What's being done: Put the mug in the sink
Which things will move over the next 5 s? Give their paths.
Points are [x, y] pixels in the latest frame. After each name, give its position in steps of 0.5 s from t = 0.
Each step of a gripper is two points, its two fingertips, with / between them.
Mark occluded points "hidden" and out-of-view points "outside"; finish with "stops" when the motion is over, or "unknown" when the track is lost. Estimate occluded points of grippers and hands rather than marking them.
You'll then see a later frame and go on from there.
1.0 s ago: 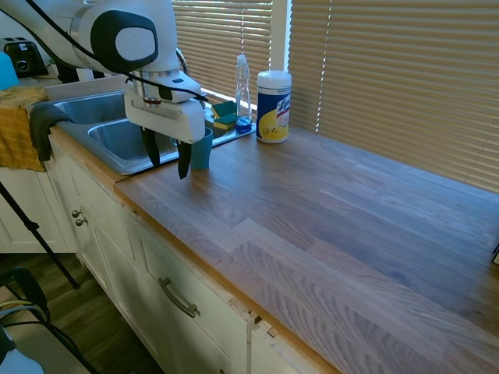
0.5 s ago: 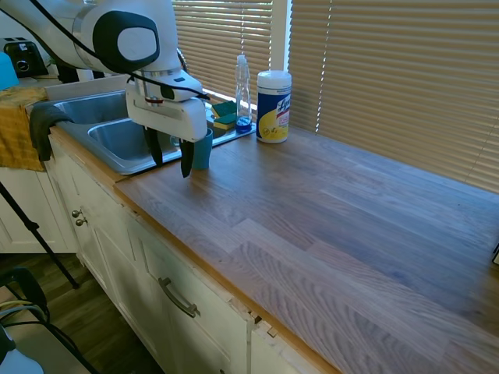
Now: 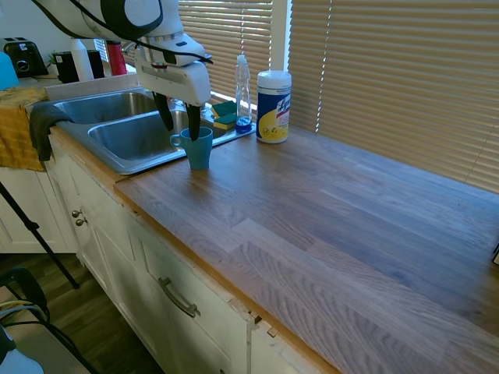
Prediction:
teal mug: [196, 147] [196, 147] [196, 147] [196, 147] [198, 147] [197, 145] [171, 111] [145, 88] [150, 106] [166, 130] [169, 151]
robot gripper with black fingers: [170, 130]/[194, 141] [191, 130]/[210, 141] [198, 144]/[217, 157] [201, 150]/[217, 163] [205, 152]/[214, 160] [204, 150]/[209, 155] [179, 116]/[183, 120] [154, 92]/[158, 95] [156, 110]/[160, 113] [171, 135]/[175, 139] [176, 155]/[180, 159]

